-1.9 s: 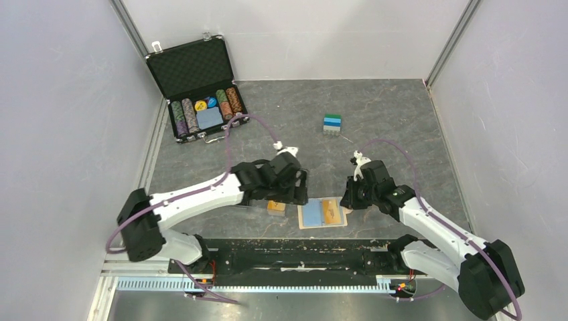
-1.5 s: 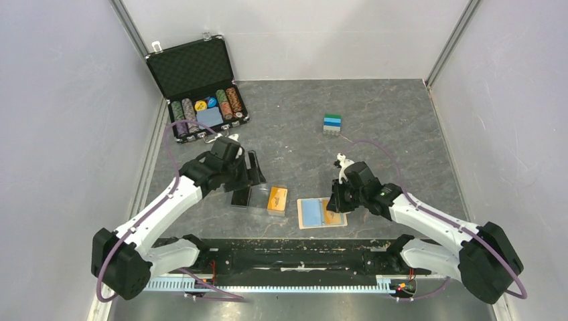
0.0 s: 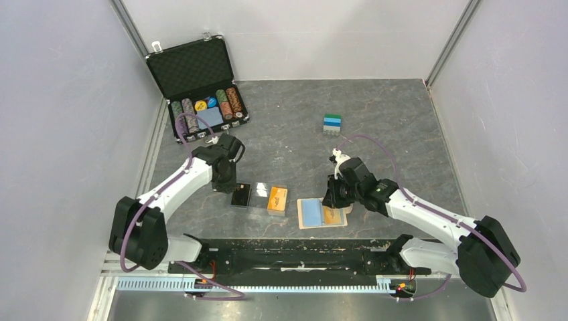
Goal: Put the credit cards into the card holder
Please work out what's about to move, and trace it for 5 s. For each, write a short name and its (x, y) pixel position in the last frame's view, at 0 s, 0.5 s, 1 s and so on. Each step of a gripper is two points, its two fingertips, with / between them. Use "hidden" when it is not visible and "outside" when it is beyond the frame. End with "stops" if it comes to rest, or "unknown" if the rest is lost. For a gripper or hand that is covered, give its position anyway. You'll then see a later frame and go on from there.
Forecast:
black credit card: (240, 194) (256, 194) (262, 195) (262, 195) (262, 195) (258, 193) (259, 194) (258, 192) stops
beige card holder with blue sleeves: (322, 213) (328, 213) (334, 214) stops
clear tray with black and gold cards: (259, 198) (276, 195) stops
robot's left gripper: (230, 192)/(230, 192) (247, 195)/(247, 195) (249, 203)/(254, 201) stops
robot's right gripper: (323, 203)/(324, 202) (319, 196)/(320, 196) (296, 198)/(303, 197) (269, 193)/(278, 190) (264, 202)/(275, 198) (268, 199)/(268, 199) (267, 200)/(270, 199) (268, 198)/(268, 198) (265, 197)/(267, 196) (265, 197)/(266, 197) (259, 197)/(261, 196)

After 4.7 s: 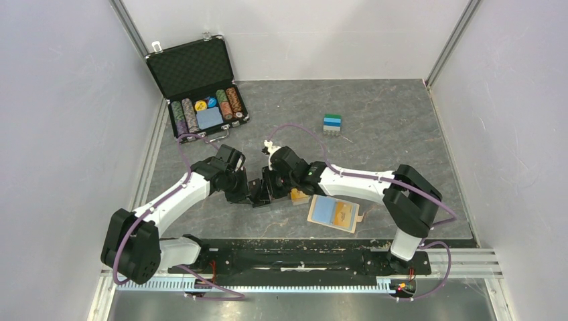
black credit card: (257, 191) (255, 190) (256, 183) (274, 181) (308, 189) (328, 198) (338, 203) (338, 209) (336, 211) stops
robot's left gripper: (252, 202)/(252, 202) (252, 202)/(252, 202) (246, 203)/(246, 203) (234, 202)/(247, 199) (239, 194)/(250, 191) (276, 202)/(285, 202) (315, 208)/(319, 209) (316, 207)/(318, 207) (310, 208)/(310, 208) stops
robot's right gripper: (261, 197)/(263, 196) (259, 196)/(259, 196) (262, 194)/(262, 194) (277, 184)/(277, 184) (314, 195)/(314, 195) (333, 206)/(333, 206) (342, 209)/(342, 209) (343, 215)/(343, 215) (340, 218)/(340, 218) stops

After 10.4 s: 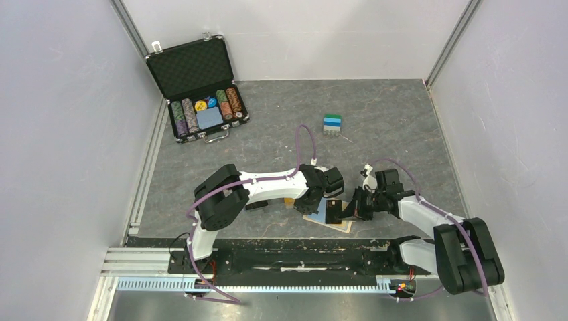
black credit card: (334, 212) (333, 210) (331, 208) (329, 209) (326, 211) (323, 210) stops
robot's left gripper: (305, 213)/(305, 213) (305, 213)/(305, 213) (305, 215)/(305, 215) (303, 215)/(303, 215) (302, 215)/(302, 215) (302, 215)/(302, 215) (303, 215)/(303, 215) (297, 209)/(297, 209) (297, 208)/(302, 209) (309, 207)/(317, 208) (309, 212)/(314, 213)
robot's right gripper: (340, 217)/(340, 217) (338, 213)/(338, 213) (336, 211)/(336, 211) (332, 216)/(332, 216) (329, 217)/(329, 217) (322, 216)/(322, 217) (317, 213)/(321, 215) (315, 209)/(324, 213) (324, 211)/(329, 212) (329, 216)/(329, 216) (329, 215)/(329, 215)

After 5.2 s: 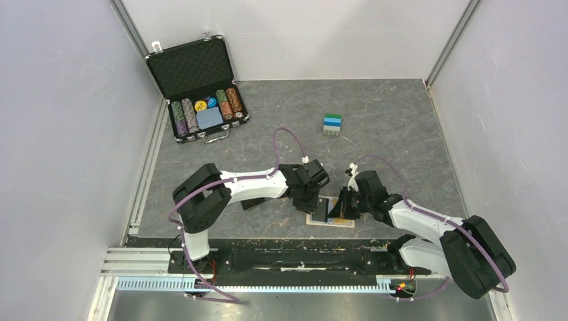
black credit card: (319, 209) (324, 208) (327, 209) (334, 210) (342, 211) stops
robot's left gripper: (312, 212)/(315, 213) (317, 210)/(319, 210) (321, 208)/(325, 209) (327, 211)/(332, 212) (340, 213)/(353, 216) (307, 194)/(319, 193) (255, 178)/(264, 175) (241, 186)/(243, 186) (243, 191)/(243, 191) (245, 199)/(245, 199) (245, 199)/(245, 199)
robot's right gripper: (329, 215)/(329, 215) (329, 215)/(329, 215) (332, 207)/(333, 207) (343, 200)/(345, 201) (353, 185)/(358, 185) (336, 187)/(342, 187) (292, 184)/(300, 182) (262, 187)/(269, 185) (259, 191)/(265, 190) (256, 194)/(257, 193) (256, 192)/(260, 190)

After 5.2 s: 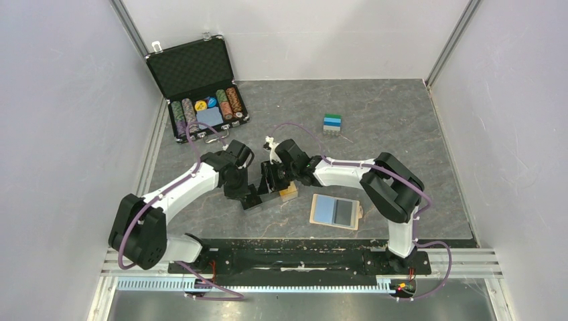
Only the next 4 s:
robot's right gripper: (259, 193)/(265, 191) (253, 197)/(257, 195) (249, 195)/(249, 195) (253, 199)/(253, 199) (251, 198)/(253, 198) (251, 199)/(251, 199) (244, 196)/(246, 196) (246, 197)/(254, 193) (252, 197)/(256, 195)

